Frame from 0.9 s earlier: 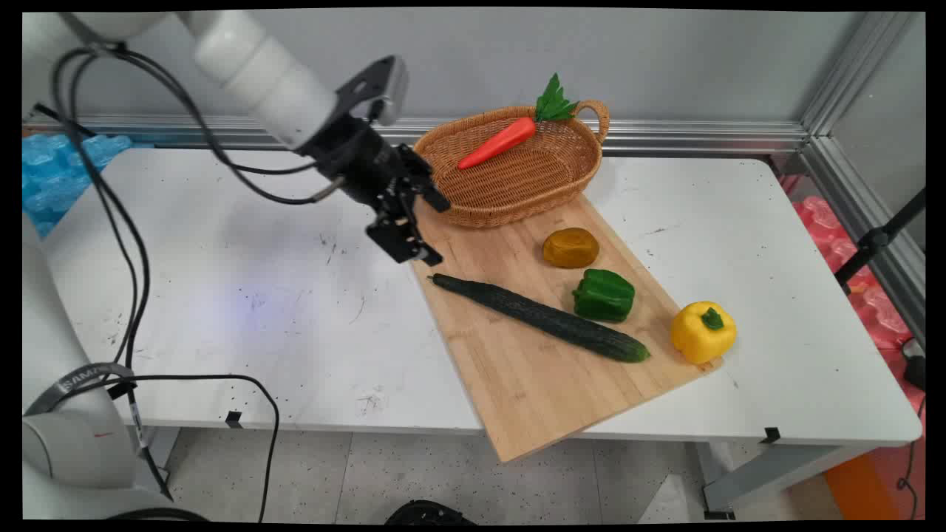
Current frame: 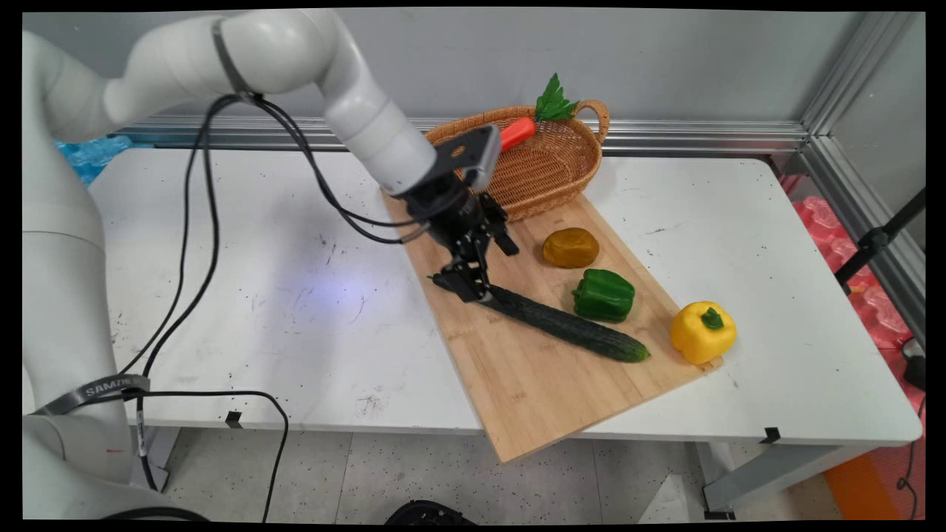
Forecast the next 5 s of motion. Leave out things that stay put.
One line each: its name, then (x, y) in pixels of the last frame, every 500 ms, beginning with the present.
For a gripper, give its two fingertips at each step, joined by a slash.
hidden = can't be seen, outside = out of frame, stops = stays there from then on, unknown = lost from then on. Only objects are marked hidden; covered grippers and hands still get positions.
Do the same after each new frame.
dark green cucumber: (541, 316) (541, 316) (541, 316) (538, 319) (520, 302) (475, 249) (434, 195) (417, 134) (429, 106) (448, 113) (473, 134)
black robot gripper: (486, 300)/(514, 251) (516, 321)/(538, 272) (532, 329)/(548, 295) (534, 328)/(545, 307) (515, 309)/(527, 289) (478, 254)/(487, 236) (446, 199)/(450, 183) (439, 136)/(436, 122) (452, 105)/(446, 93) (473, 113)/(469, 101) (498, 134)/(494, 122)

